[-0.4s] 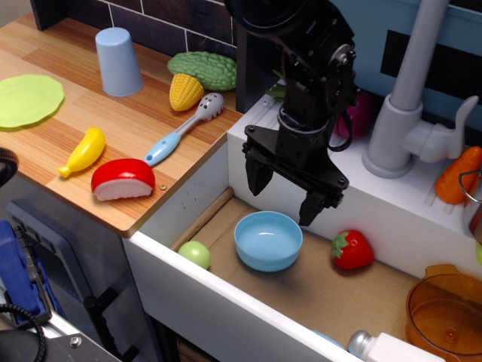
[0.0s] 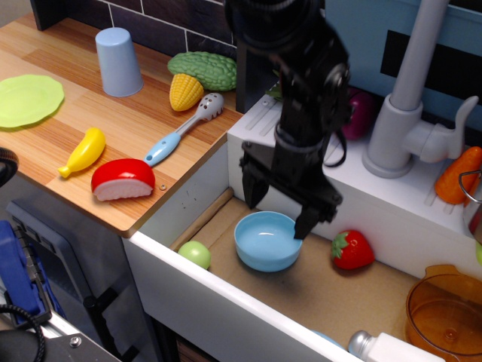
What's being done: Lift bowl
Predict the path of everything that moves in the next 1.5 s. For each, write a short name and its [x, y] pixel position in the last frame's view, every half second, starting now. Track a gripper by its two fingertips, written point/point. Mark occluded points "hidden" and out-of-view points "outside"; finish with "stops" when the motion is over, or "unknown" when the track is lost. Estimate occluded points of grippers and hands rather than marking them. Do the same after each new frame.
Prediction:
light blue bowl: [268, 241] [263, 234] [254, 227] [243, 220]
black gripper: [251, 208]/[298, 239] [248, 235]/[288, 260] [253, 238]/[280, 257] [261, 236]/[274, 248]

